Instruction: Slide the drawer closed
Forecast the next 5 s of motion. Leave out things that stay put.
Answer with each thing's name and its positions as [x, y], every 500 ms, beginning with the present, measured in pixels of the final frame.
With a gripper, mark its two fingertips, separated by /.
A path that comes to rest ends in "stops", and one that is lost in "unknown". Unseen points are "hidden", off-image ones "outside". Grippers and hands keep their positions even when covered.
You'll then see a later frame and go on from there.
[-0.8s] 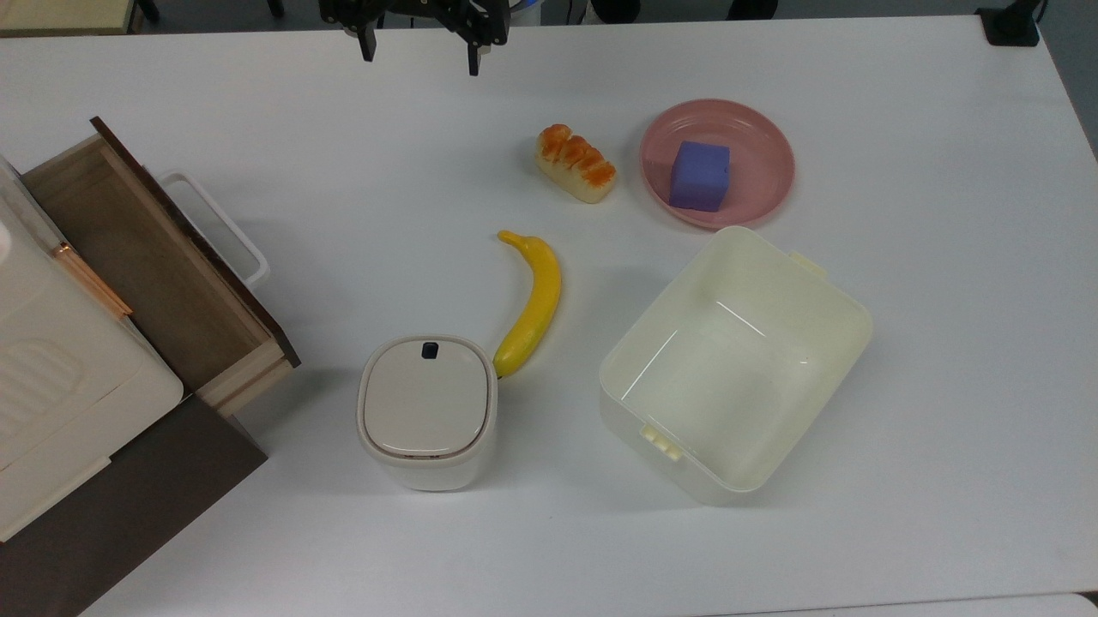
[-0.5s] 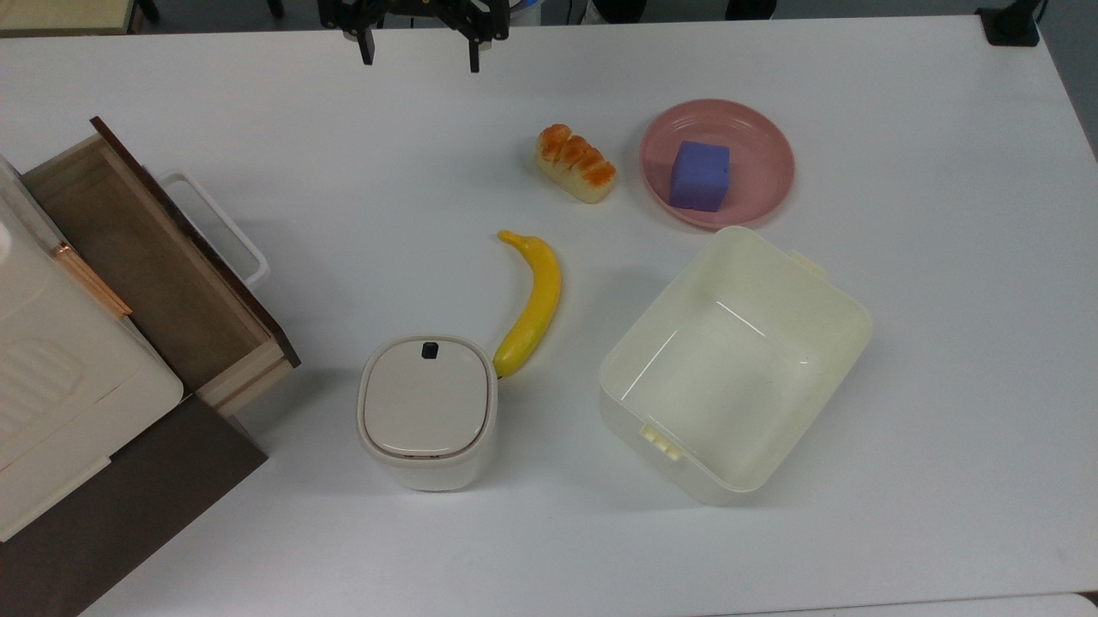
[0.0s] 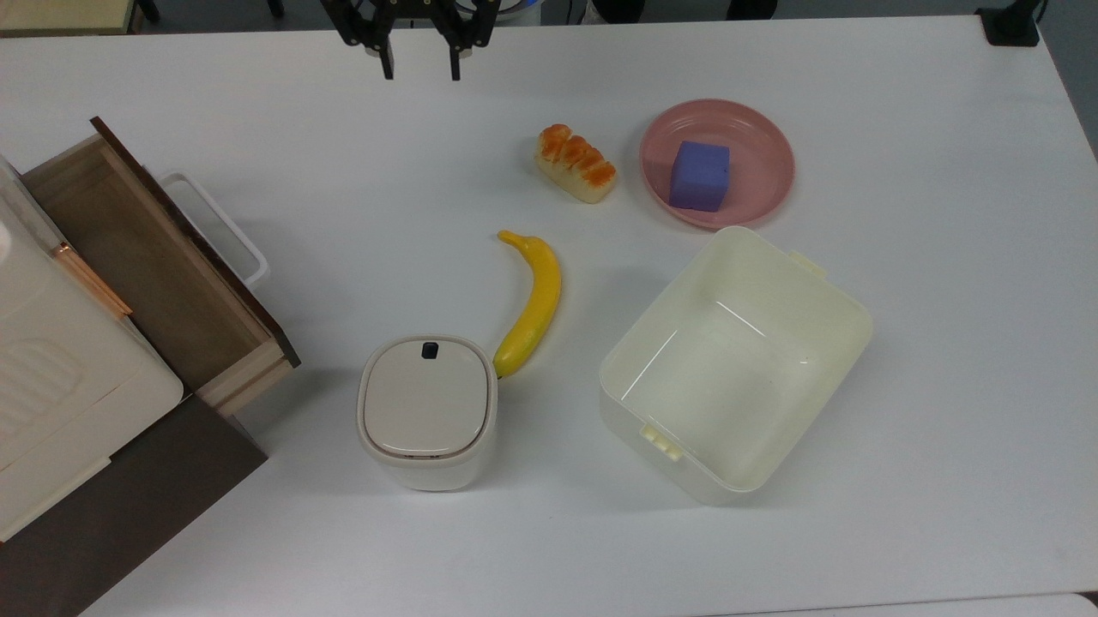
wooden drawer with white handle: [137, 284] [137, 284] [137, 284] [137, 284] [137, 284] [137, 284] [137, 284] [131, 287] [108, 301] [76, 324] [56, 337]
gripper: [390, 70]/[456, 71] [424, 80]/[425, 80] [429, 96]/[430, 96] [427, 131]/[428, 131] [416, 169]/[417, 170] [376, 195]/[377, 195] [303, 216]/[303, 216] [243, 222]/[244, 223] [205, 241]/[206, 242] [175, 260]/[175, 261] [153, 277]/[154, 278]

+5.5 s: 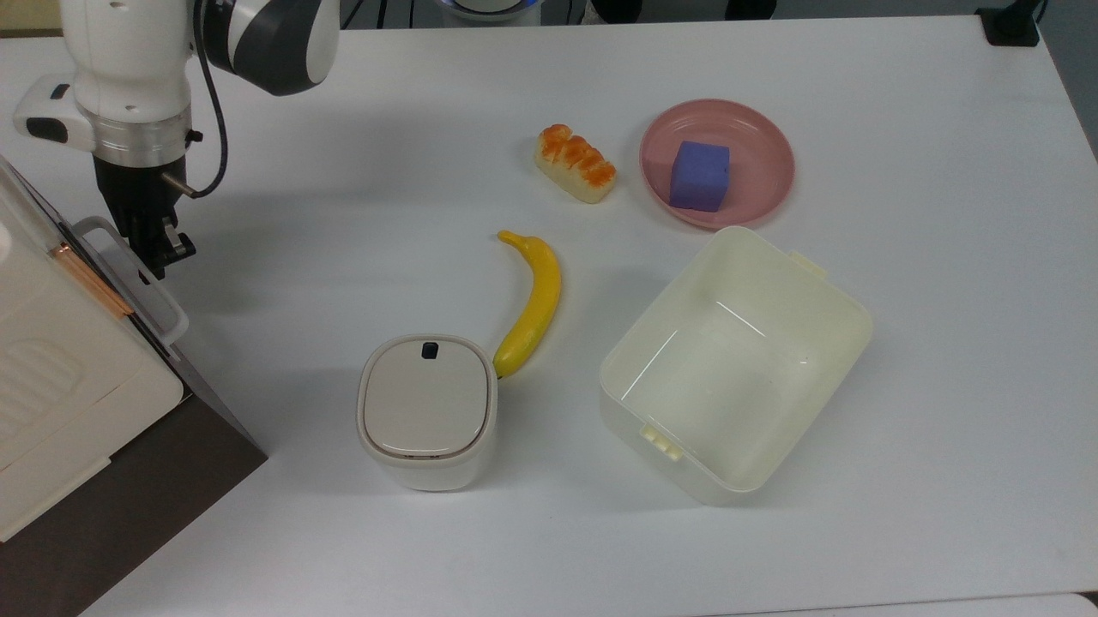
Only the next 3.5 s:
gripper: [152, 278]/[153, 278] [260, 257]/[261, 257] [383, 181]/[387, 182] [395, 118]/[454, 126] [383, 96]/[475, 108] [378, 76]/[473, 87] stops

